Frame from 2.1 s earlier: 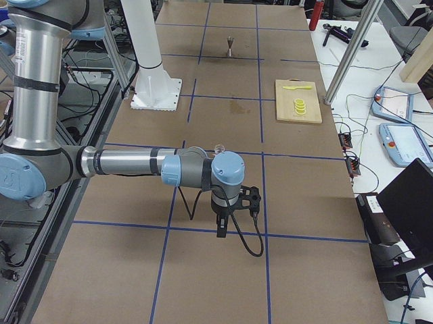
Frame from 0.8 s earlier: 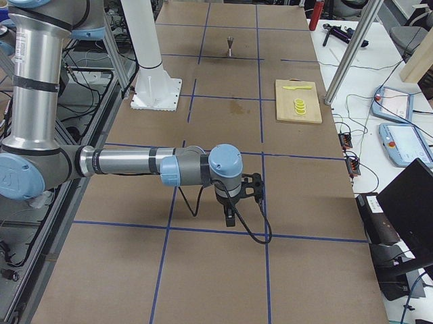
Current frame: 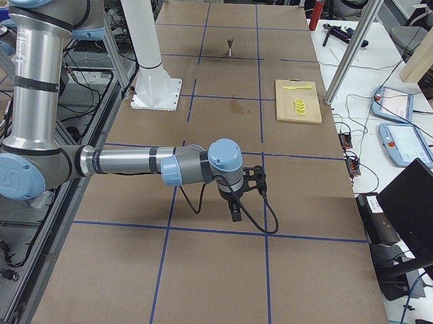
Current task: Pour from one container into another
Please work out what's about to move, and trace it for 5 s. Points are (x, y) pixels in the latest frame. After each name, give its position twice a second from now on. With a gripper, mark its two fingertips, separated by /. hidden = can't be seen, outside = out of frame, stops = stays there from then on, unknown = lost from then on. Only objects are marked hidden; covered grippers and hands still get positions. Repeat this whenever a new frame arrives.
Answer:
robot's left gripper: outside outside (250, 5)/(246, 9) (249, 10)/(244, 14) (246, 17)/(242, 21) (240, 26)/(236, 30) (234, 34)/(230, 39) (232, 40)/(228, 46) (230, 45)/(227, 51) (230, 47)/(227, 53) (230, 50)/(229, 52)

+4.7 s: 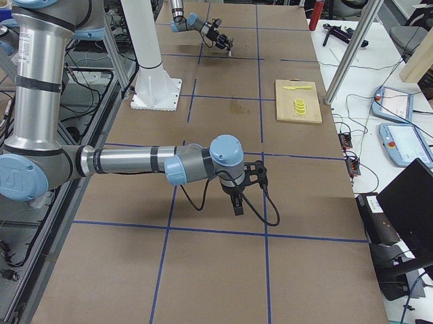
steel jigger: (230, 47) (230, 47) (230, 46) (229, 44) (229, 42) (229, 40) (234, 47) (244, 61) (241, 70) (239, 76) (238, 77)
robot's left gripper: (230, 48)/(228, 53) (230, 50)/(229, 52) (230, 50)/(229, 52) (230, 48)/(229, 49) (229, 45)/(227, 46) (228, 44)/(226, 45) (234, 51)/(231, 52) (245, 67)/(242, 68) (242, 79)/(239, 79) (239, 83)/(236, 83) (239, 84)/(235, 84)
robot's right gripper: (235, 188)/(239, 211) (235, 188)/(239, 211) (235, 188)/(239, 211) (235, 188)/(239, 210) (235, 187)/(240, 210) (236, 187)/(240, 210) (237, 185)/(242, 207) (241, 181)/(246, 203) (242, 167)/(246, 188) (234, 138)/(237, 157) (225, 130)/(226, 147)

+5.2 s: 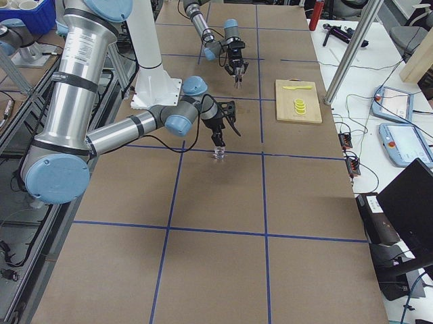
small clear glass cup: (219, 152) (219, 152) (219, 152) (219, 152) (219, 152) (219, 152) (219, 152) (220, 149) (222, 145) (223, 140) (226, 129)
robot's right gripper: (223, 130)/(223, 146) (219, 130)/(219, 145) (219, 133)/(219, 147) (220, 139)/(220, 153) (220, 144)/(220, 158) (221, 147)/(220, 160) (221, 147)/(221, 158) (223, 149)/(223, 156) (224, 147)/(224, 154) (226, 140)/(228, 146) (228, 128)/(231, 133)

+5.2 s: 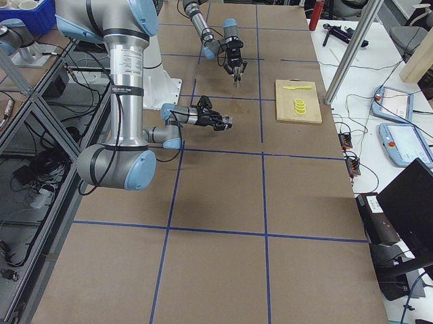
small clear glass cup: (227, 122) (231, 106) (234, 91) (237, 78) (238, 74) (238, 71) stops
robot's right gripper: (229, 120)/(232, 126) (234, 108)/(238, 113) (236, 91)/(240, 94) (237, 78)/(241, 80) (238, 77)/(242, 78) (238, 75)/(242, 76) (238, 76)/(242, 76) (237, 76)/(241, 76) (237, 76)/(241, 75) (238, 74)/(242, 71) (238, 74)/(242, 70)

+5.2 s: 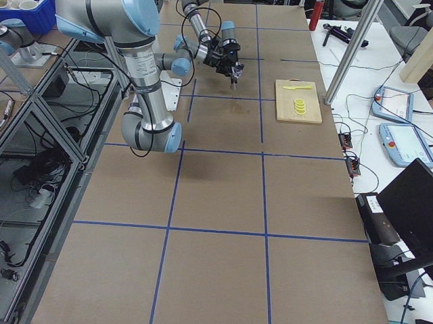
steel jigger: (233, 79) (233, 79) (233, 79) (233, 79) (234, 79) (235, 78) (236, 75) (237, 73) (236, 66) (233, 52) (233, 42)
small clear glass cup: (237, 70) (237, 70) (237, 69) (237, 69) (237, 67) (239, 70) (242, 77) (244, 85) (246, 92) (247, 96) (247, 96)
robot's left gripper: (234, 85)/(231, 86) (234, 85)/(231, 86) (234, 85)/(231, 86) (234, 85)/(231, 86) (234, 85)/(231, 86) (234, 85)/(231, 86) (235, 85)/(231, 85) (237, 82)/(233, 83) (236, 73)/(233, 73) (233, 57)/(230, 58) (232, 42)/(229, 43)
robot's right gripper: (238, 74)/(242, 69) (238, 74)/(242, 69) (238, 74)/(242, 69) (238, 72)/(242, 67) (238, 67)/(242, 63) (238, 64)/(242, 63) (242, 70)/(246, 73) (245, 83)/(249, 87) (247, 93)/(251, 97) stops

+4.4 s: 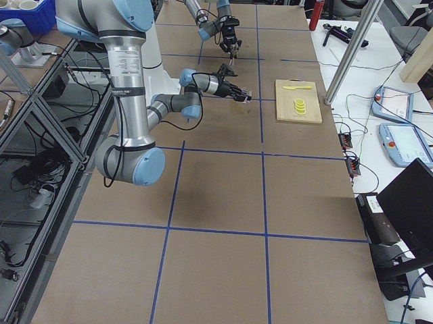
steel jigger: (233, 55) (233, 44) (233, 34) (232, 32) (232, 33) (231, 35) (230, 37) (229, 40) (228, 43) (227, 45) (227, 47)
robot's left gripper: (234, 61)/(230, 61) (232, 46)/(229, 47) (234, 35)/(232, 36) (231, 40)/(229, 41) (231, 39)/(229, 41) (232, 38)/(230, 39) (231, 40)/(230, 42) (231, 42)/(230, 44) (228, 46)/(227, 47) (228, 47)/(227, 49) (228, 50)/(227, 51)

